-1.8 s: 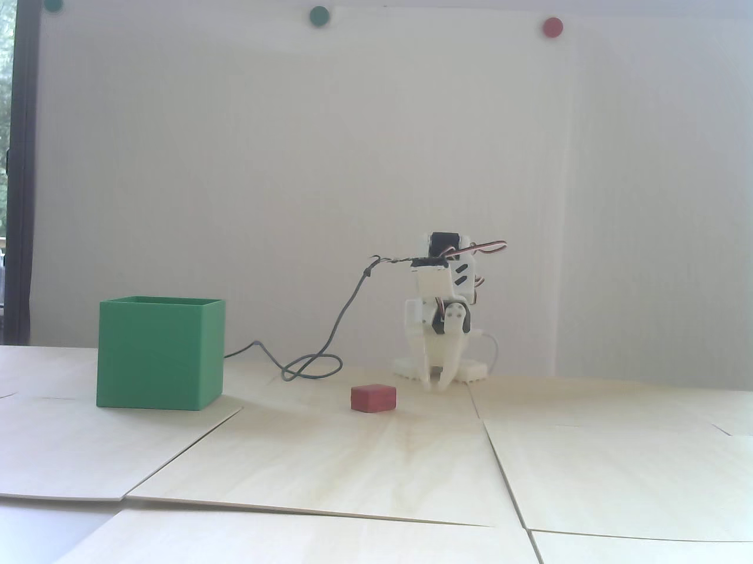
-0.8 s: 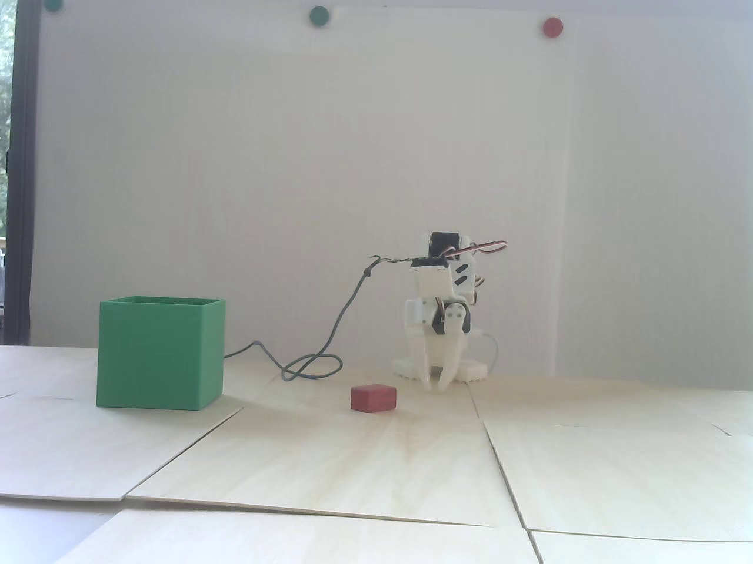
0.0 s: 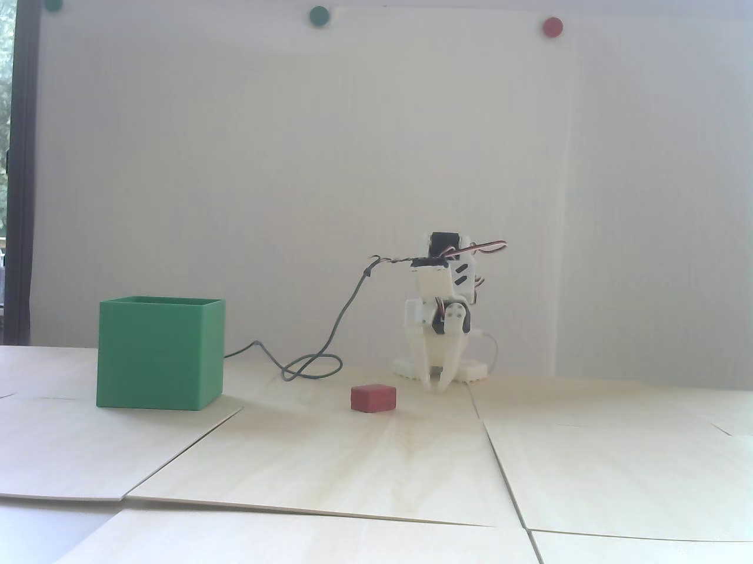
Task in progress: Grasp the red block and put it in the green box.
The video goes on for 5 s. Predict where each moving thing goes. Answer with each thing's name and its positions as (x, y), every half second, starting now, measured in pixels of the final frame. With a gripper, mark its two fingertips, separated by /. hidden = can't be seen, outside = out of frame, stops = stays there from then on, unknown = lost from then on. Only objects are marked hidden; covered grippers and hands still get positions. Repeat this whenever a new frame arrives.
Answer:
gripper: (432, 384)/(432, 384) (432, 384)/(432, 384) (431, 385)/(432, 385) (430, 343)/(430, 343) (360, 332)/(372, 331) (338, 368)/(348, 368) (361, 371)/(373, 371) (361, 371)/(373, 371) (352, 370)/(364, 371) (353, 384)/(365, 386) (355, 402)/(367, 404)

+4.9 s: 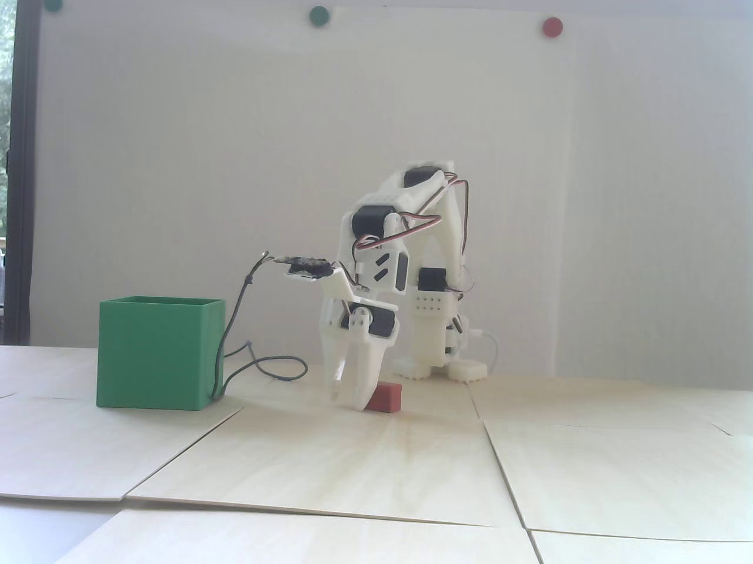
gripper: (356, 402)/(368, 404) (351, 401)/(363, 403) (345, 360)/(357, 359) (343, 353)/(359, 354) (334, 336)/(350, 337) (341, 342)/(368, 344) (350, 366)/(377, 369) (364, 366)/(391, 368) (359, 359)/(385, 361) (356, 359)/(380, 360) (350, 359)/(374, 359)

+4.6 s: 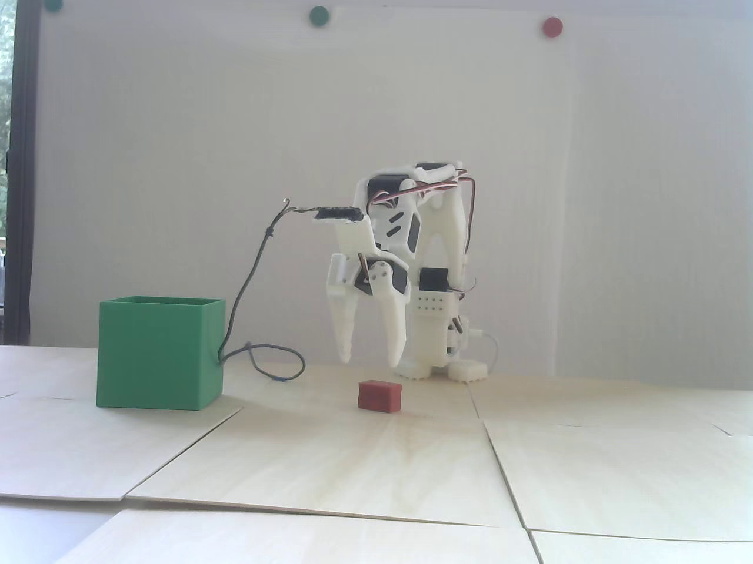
red block: (380, 396) (380, 396) (380, 396) (380, 396) (380, 396) (380, 396) (380, 396) (378, 396) (375, 395) (368, 384) (336, 329)
gripper: (356, 359)/(380, 360) (343, 358)/(366, 359) (338, 365)/(360, 367) (350, 367)/(374, 368) (350, 367)/(374, 368) (354, 369)/(378, 371) (354, 369)/(378, 371) (357, 390)/(380, 393) (359, 402)/(381, 405) (359, 402)/(375, 404) (317, 317)/(331, 317)

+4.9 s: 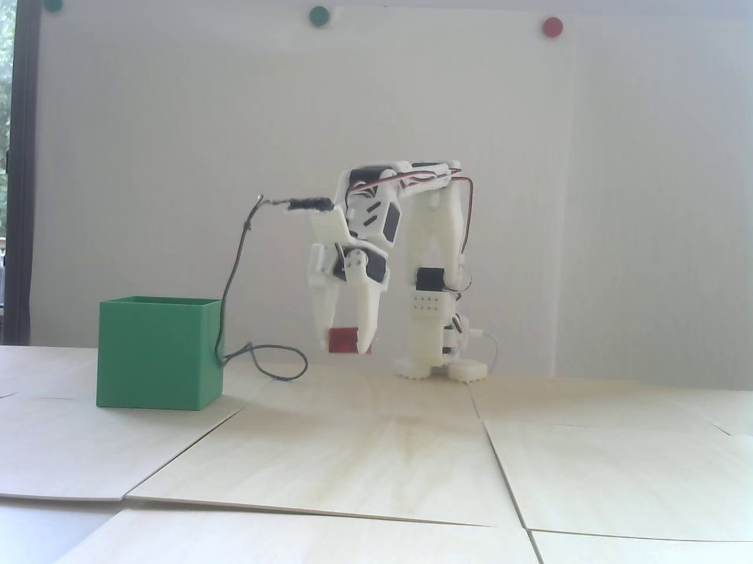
red block: (349, 341) (282, 282) (235, 250) (221, 258) (205, 266) (187, 272) (189, 276) (190, 279) hidden hidden hidden
gripper: (329, 339)/(344, 340) (248, 243)/(257, 241) (223, 244)/(226, 242) (215, 245)/(222, 243) (186, 257)/(193, 254) (169, 265)/(173, 262) (169, 250)/(174, 246) (172, 278)/(177, 275) (170, 277)/(178, 273) (208, 222)/(220, 216) (374, 274)/(381, 274)

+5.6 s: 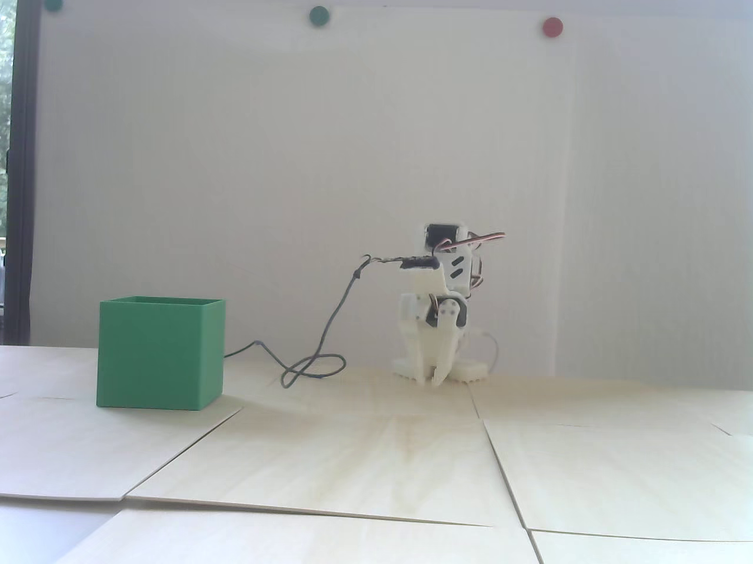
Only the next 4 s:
gripper: (426, 376)/(427, 376) (427, 391)/(427, 391) stops

